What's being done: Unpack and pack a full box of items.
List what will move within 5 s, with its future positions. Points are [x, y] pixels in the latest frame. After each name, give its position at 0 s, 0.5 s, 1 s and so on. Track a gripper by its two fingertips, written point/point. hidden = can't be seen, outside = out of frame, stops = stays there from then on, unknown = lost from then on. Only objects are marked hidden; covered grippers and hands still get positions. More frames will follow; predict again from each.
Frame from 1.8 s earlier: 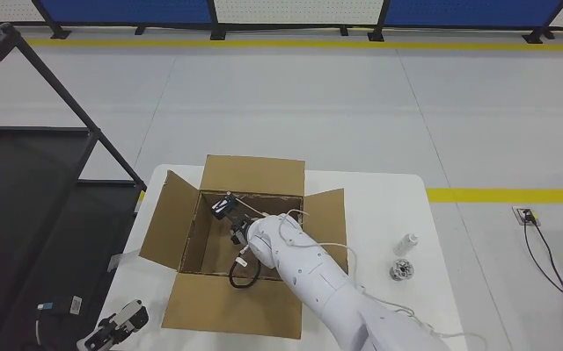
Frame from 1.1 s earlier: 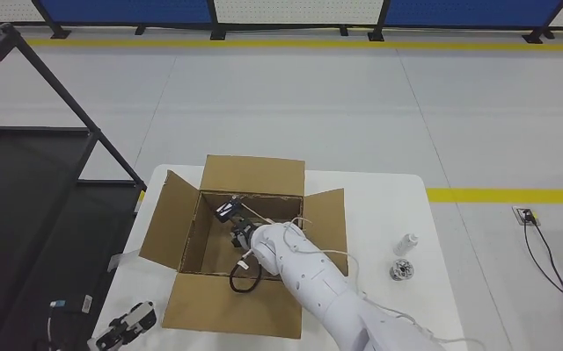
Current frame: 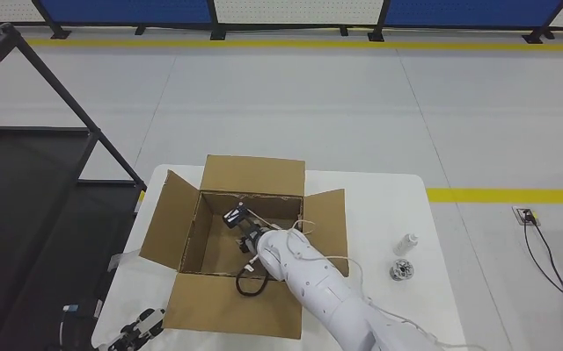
large silver metal coupling: [402, 270] [402, 270] hidden hidden hidden [402, 270] [402, 270] [399, 266] [372, 244] [291, 229] [279, 227]
robot's left gripper: [158, 316]/[161, 312] [160, 316]/[164, 313] [157, 318]/[161, 314] [159, 318]/[163, 314] [167, 315]/[174, 312] [172, 314]/[183, 311] [171, 314]/[181, 310] [171, 313]/[181, 309] [168, 313]/[175, 308] [145, 317]/[142, 310] [135, 320]/[127, 314]
robot's right gripper: [235, 244]/[259, 225] [215, 235]/[239, 213] [212, 258]/[252, 216] [211, 259]/[254, 214] [338, 235]/[403, 222] [377, 263]/[430, 263] [378, 268]/[425, 269] [391, 263]/[409, 264] [370, 241]/[393, 235] [262, 232]/[281, 217] [253, 223]/[268, 210]

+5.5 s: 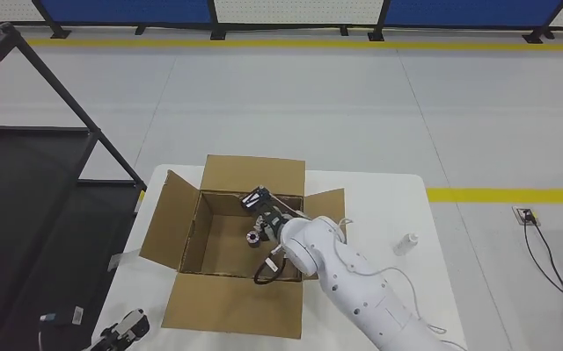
robot's left gripper: [142, 318]/[138, 312] [141, 318]/[136, 311] [142, 317]/[139, 311] [145, 316]/[142, 311] [148, 317]/[147, 312] [157, 316]/[160, 312] [163, 314]/[170, 309] [164, 313]/[171, 307] [155, 313]/[157, 307] [141, 319]/[137, 313] [139, 320]/[133, 315]
robot's right gripper: [256, 227]/[271, 215] [261, 232]/[275, 223] [257, 235]/[277, 223] [244, 238]/[280, 215] [251, 230]/[298, 203] [381, 208]/[437, 216] [386, 233]/[431, 242] [399, 228]/[409, 229] [339, 197]/[353, 193] [224, 222]/[233, 213] [212, 230]/[220, 221]

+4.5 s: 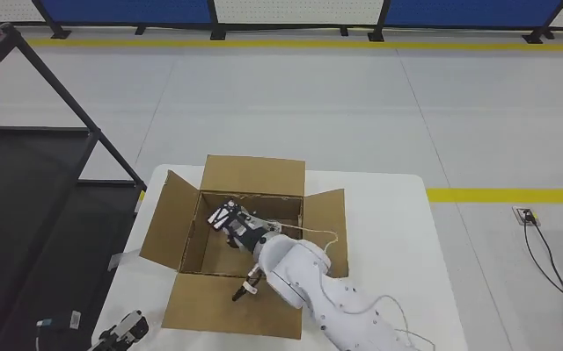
robot's left gripper: [141, 319]/[137, 313] [139, 320]/[133, 315] [140, 319]/[135, 314] [141, 319]/[136, 313] [146, 317]/[143, 311] [151, 321]/[153, 315] [155, 322]/[160, 315] [171, 333]/[182, 332] [145, 316]/[141, 321] [125, 276]/[115, 271] [144, 256]/[146, 245]
robot's right gripper: [224, 222]/[233, 213] [212, 230]/[220, 221] [219, 237]/[228, 229] [209, 242]/[229, 221] [190, 233]/[226, 198] [192, 244]/[235, 201] [194, 237]/[239, 196] [260, 217]/[309, 186] [312, 211]/[350, 192] [349, 208]/[368, 211] [328, 223]/[350, 225]

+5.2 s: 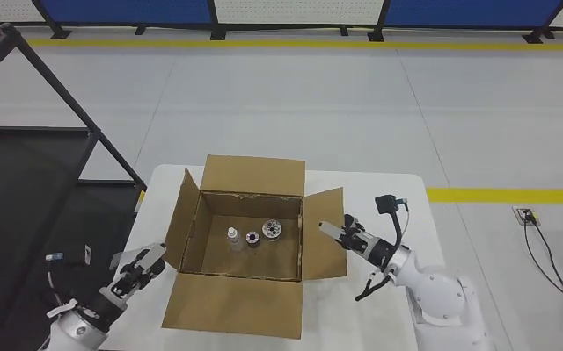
robot's left gripper: [156, 256]/[162, 246] [196, 254]/[213, 242] [213, 257]/[229, 238] [215, 255]/[228, 234] [214, 255]/[228, 233] [212, 252]/[223, 231] [160, 259]/[148, 245] [122, 292]/[106, 282] [152, 313]/[155, 297] [170, 324]/[172, 315] [169, 302]/[160, 298]
robot's right gripper: [320, 226]/[340, 222] [286, 225]/[303, 217] [260, 222]/[279, 219] [243, 244]/[270, 226] [240, 248]/[269, 228] [239, 245]/[269, 224] [269, 199]/[296, 191] [271, 194]/[298, 190] [290, 162]/[316, 174] [284, 169]/[305, 181] [290, 161]/[305, 172]

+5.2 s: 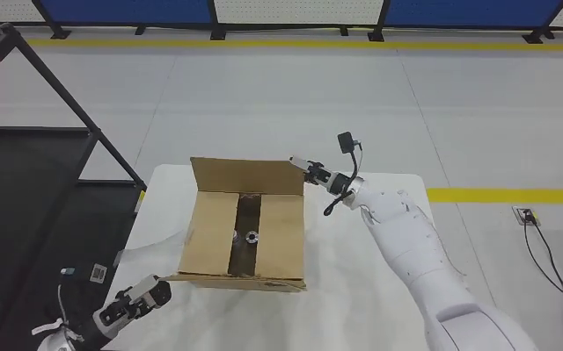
clear packing tape strip: [150, 249] [150, 249] [150, 249] [150, 249] [150, 249] [150, 249] [150, 249] [150, 249] [151, 249] [153, 244] [155, 231]
robot's left gripper: [166, 285]/[153, 278] [174, 256]/[176, 240] [186, 249]/[196, 228] [190, 248]/[201, 229] [193, 244]/[209, 225] [184, 237]/[195, 216] [147, 249]/[139, 226] [150, 258]/[141, 229] [165, 266]/[152, 231] [168, 242]/[145, 208] [148, 217]/[111, 191]
robot's right gripper: [291, 159]/[303, 169] [287, 172]/[297, 176] [280, 187]/[297, 193] [274, 194]/[295, 202] [272, 205]/[289, 218] [267, 217]/[285, 230] [267, 222]/[285, 232] stops

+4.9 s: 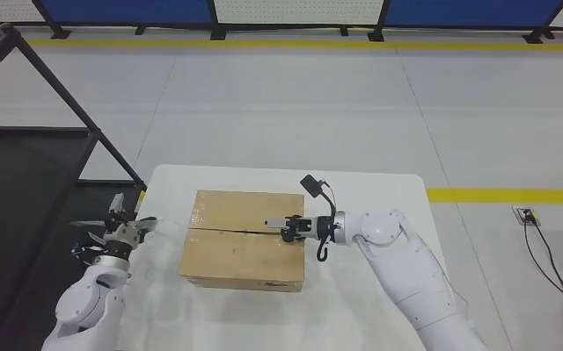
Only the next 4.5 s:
clear packing tape strip: [156, 233] [153, 223] [152, 217] [165, 212] [181, 211] [190, 208] [195, 205] [202, 200] [210, 200] [220, 204]
robot's left gripper: [151, 221]/[117, 193] [135, 209]/[94, 186] [130, 199]/[84, 178] [152, 192]/[131, 171] [180, 192]/[177, 172] [199, 191]/[212, 174] [209, 191]/[233, 179] [217, 186]/[250, 182] [222, 188]/[265, 190] [234, 192]/[280, 197]
robot's right gripper: [267, 222]/[285, 232] [267, 222]/[285, 232] [267, 222]/[285, 232] [266, 223]/[285, 232] [273, 224]/[290, 233] [275, 225]/[292, 234] [277, 225]/[294, 235] [277, 224]/[294, 234] [279, 221]/[295, 231] [309, 216]/[317, 226]

